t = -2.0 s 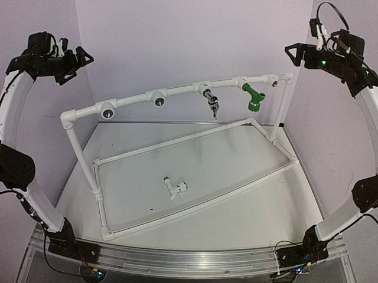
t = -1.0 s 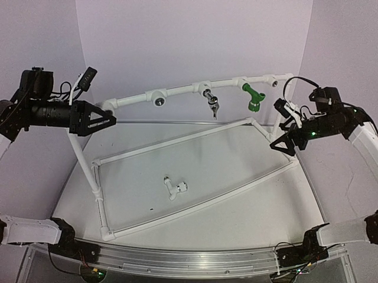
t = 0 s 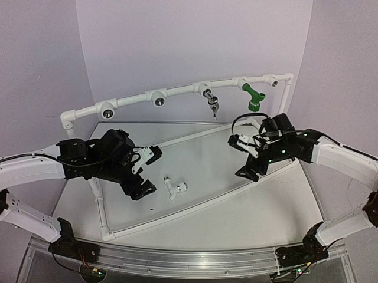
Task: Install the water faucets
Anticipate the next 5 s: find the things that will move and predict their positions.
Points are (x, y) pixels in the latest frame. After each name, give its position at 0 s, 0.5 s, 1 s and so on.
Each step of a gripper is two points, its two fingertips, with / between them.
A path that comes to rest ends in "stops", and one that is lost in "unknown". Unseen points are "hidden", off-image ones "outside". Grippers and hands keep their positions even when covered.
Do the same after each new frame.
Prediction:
white plastic faucet: (175, 189) (175, 189) (175, 189) (175, 188) (181, 173) (190, 164) (196, 173) (195, 174) (196, 172) (192, 155) (195, 149)
left gripper: (156, 187)/(154, 190) (157, 186)/(155, 189) (148, 183)/(146, 187) (148, 184)/(146, 187) (146, 177)/(145, 180) (157, 164)/(156, 168) (183, 160)/(181, 164) (190, 161)/(189, 165) (190, 160)/(188, 164) (181, 146)/(178, 152) (182, 140)/(179, 148)
right gripper: (235, 173)/(237, 175) (193, 192)/(193, 180) (180, 193)/(178, 180) (181, 192)/(179, 184) (188, 177)/(186, 168) (197, 167)/(193, 156) (202, 179)/(196, 166) (201, 179)/(195, 166) (204, 177)/(198, 163) (208, 177)/(204, 150) (198, 166)/(198, 146)

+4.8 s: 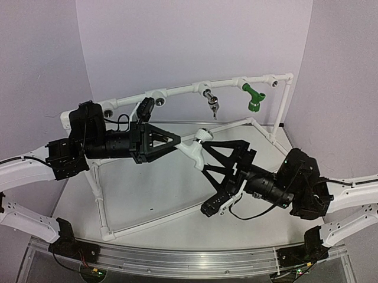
white plastic faucet: (193, 147) (198, 152) (200, 153) (195, 147) (184, 132) (173, 123) (169, 126) (170, 116) (176, 116) (174, 117) (170, 118)
left gripper: (181, 139)/(178, 147) (186, 142)/(183, 150) (183, 137)/(179, 148) (170, 111)/(160, 120) (142, 89)/(131, 93) (113, 91)/(109, 95) (110, 90)/(97, 98) (115, 80)/(100, 94) (119, 83)/(107, 96) (120, 87)/(108, 99) (120, 90)/(108, 102)
right gripper: (201, 169)/(201, 144) (191, 162)/(190, 149) (187, 158)/(186, 150) (183, 152)/(182, 144) (172, 136)/(172, 127) (161, 127)/(162, 117) (158, 129)/(158, 120) (157, 117)/(159, 107) (163, 117)/(165, 108) (162, 118)/(163, 110) (159, 121)/(160, 112)

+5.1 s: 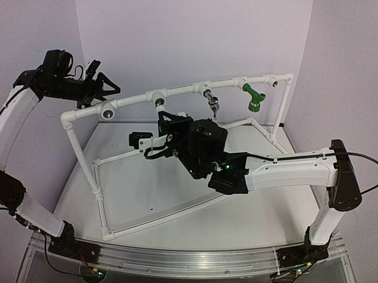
white plastic faucet: (170, 119) (171, 116) (169, 114) (170, 113) (173, 114) (176, 118) (160, 105) (143, 103) (138, 97) (141, 100) (146, 106)
left gripper: (120, 91)/(108, 103) (120, 93)/(108, 104) (120, 94)/(108, 106) (120, 96)/(108, 107) (120, 97)/(108, 107) (119, 92)/(108, 103) (115, 77)/(106, 90) (114, 77)/(108, 88) (118, 81)/(112, 90) (121, 82)/(114, 91) (123, 83)/(115, 91)
right gripper: (158, 121)/(160, 112) (159, 118)/(160, 109) (158, 117)/(158, 109) (160, 117)/(160, 108) (163, 117)/(164, 107) (165, 120)/(167, 111) (148, 108)/(151, 97) (130, 106)/(134, 95) (125, 98)/(128, 87) (127, 101)/(130, 90) (129, 107)/(132, 97)

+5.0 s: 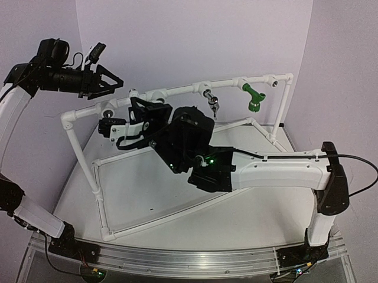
white plastic faucet: (146, 106) (185, 110) (179, 118) (176, 122) (174, 120) (177, 117) (172, 116) (172, 114) (172, 113) stops
left gripper: (123, 83)/(115, 91) (126, 94)/(115, 102) (129, 101)/(116, 108) (126, 107)/(115, 113) (117, 113)/(112, 117) (119, 117)/(115, 120) stops
right gripper: (129, 108)/(132, 98) (167, 110)/(171, 100) (163, 120)/(166, 110) (161, 124)/(163, 114) (159, 121)/(162, 110) (163, 118)/(165, 108) (158, 118)/(160, 108) (158, 116)/(160, 106) (159, 115)/(163, 105) (161, 114)/(167, 104) (159, 113)/(166, 102)

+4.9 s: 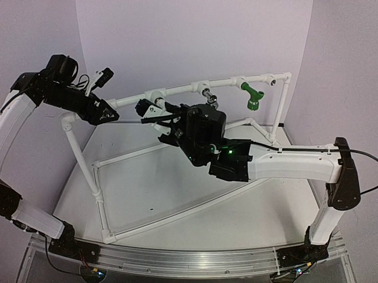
white plastic faucet: (170, 112) (170, 109) (175, 113) (173, 112) (171, 109) (169, 108) (167, 106) (170, 116) (174, 118) (162, 109) (149, 98)
left gripper: (119, 116)/(115, 119) (120, 117)/(116, 120) (119, 116)/(115, 119) (119, 116)/(115, 119) (119, 115)/(115, 118) (120, 115)/(116, 118) (120, 115)/(116, 118) (120, 115)/(116, 118) (119, 110)/(117, 113) (116, 81)/(114, 85) (118, 68)/(120, 79)
right gripper: (159, 113)/(165, 103) (156, 112)/(166, 101) (162, 118)/(171, 105) (159, 117)/(169, 104) (157, 114)/(167, 102) (155, 112)/(166, 101) (153, 110)/(165, 100) (158, 122)/(169, 109) (158, 119)/(169, 107) (144, 111)/(155, 98) (131, 99)/(143, 88)

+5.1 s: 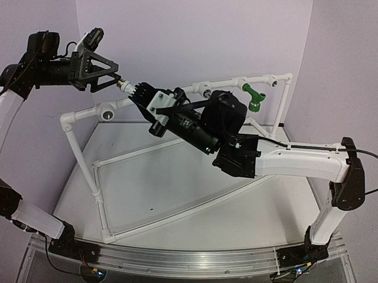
white plastic faucet: (146, 96) (145, 93) (144, 95) (144, 96) (146, 97) (171, 98) (189, 109) (174, 120) (175, 123) (188, 122) (203, 114)
left gripper: (118, 67)/(121, 78) (123, 72)/(122, 86) (126, 76)/(125, 87) (127, 77)/(128, 86) (128, 77)/(130, 84) (127, 71)/(124, 80) (124, 69)/(120, 75) (122, 83)/(119, 86) (128, 99)/(117, 105) (136, 101)/(125, 103) (148, 91)/(141, 95)
right gripper: (129, 97)/(141, 85) (126, 93)/(139, 82) (125, 95)/(138, 84) (126, 97)/(136, 85) (129, 100)/(137, 86) (154, 101)/(163, 87) (174, 113)/(185, 100) (162, 123)/(173, 112) (163, 126)/(175, 115) (176, 124)/(188, 114) (189, 117)/(201, 106)

